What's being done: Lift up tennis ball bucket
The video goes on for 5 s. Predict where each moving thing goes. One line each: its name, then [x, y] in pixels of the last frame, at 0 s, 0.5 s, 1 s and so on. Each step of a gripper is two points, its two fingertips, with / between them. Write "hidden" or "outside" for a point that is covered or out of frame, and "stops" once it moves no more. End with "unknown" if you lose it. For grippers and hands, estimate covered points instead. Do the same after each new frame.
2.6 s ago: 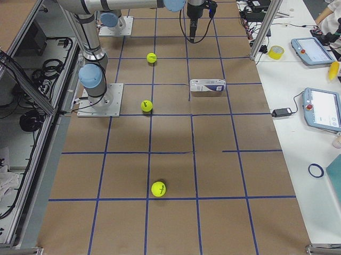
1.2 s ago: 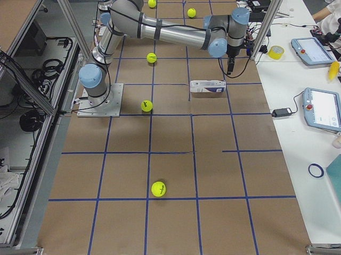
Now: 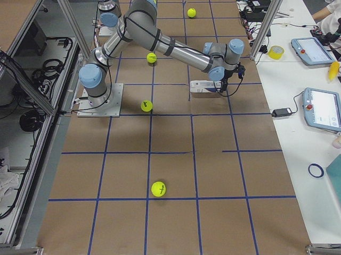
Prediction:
white tennis ball can: [208, 86] [208, 87] [206, 77] [202, 63] [198, 49] [197, 49] [195, 49] stops
robot's left gripper: outside outside outside outside outside outside outside outside outside outside [191, 1]/[193, 2]
robot's right gripper: [221, 82]/[221, 92] [222, 83]/[222, 91] [220, 72]/[222, 80] [211, 47]/[219, 53] [197, 36]/[207, 38] [189, 32]/[198, 32] [190, 37]/[200, 36] [189, 38]/[198, 37] [188, 35]/[200, 34] [194, 30]/[206, 33] [191, 27]/[202, 34]

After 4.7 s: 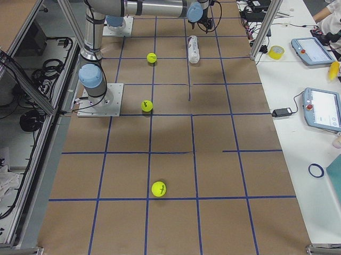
white tennis ball can: [193, 49] [193, 49] [193, 49] [193, 49] [193, 49] [194, 50] [196, 48] [200, 42] [204, 32] [208, 22] [206, 25]
robot's left gripper: outside [192, 7]/[195, 7] [195, 21]/[198, 20] [193, 31]/[196, 31] [192, 37]/[194, 37] [191, 40]/[193, 40] [193, 42]/[194, 41] [204, 31]/[204, 31] [211, 16]/[211, 16] [210, 17]/[210, 18] [206, 24]/[206, 25]
robot's right gripper: [194, 29]/[206, 34] [190, 25]/[200, 34] [186, 29]/[189, 40] [189, 32]/[189, 41] [192, 32]/[192, 41] [192, 32]/[192, 41] [192, 33]/[192, 43] [193, 34]/[193, 44] [192, 27]/[192, 37] stops

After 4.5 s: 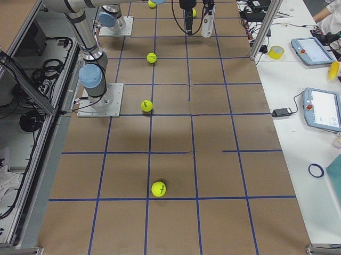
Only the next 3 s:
white tennis ball can: [208, 21] [206, 25] [204, 29] stops
robot's left gripper: [210, 18]/[210, 18] [206, 25]/[206, 25] [205, 24]/[204, 28] [205, 11]/[204, 18] outside outside outside

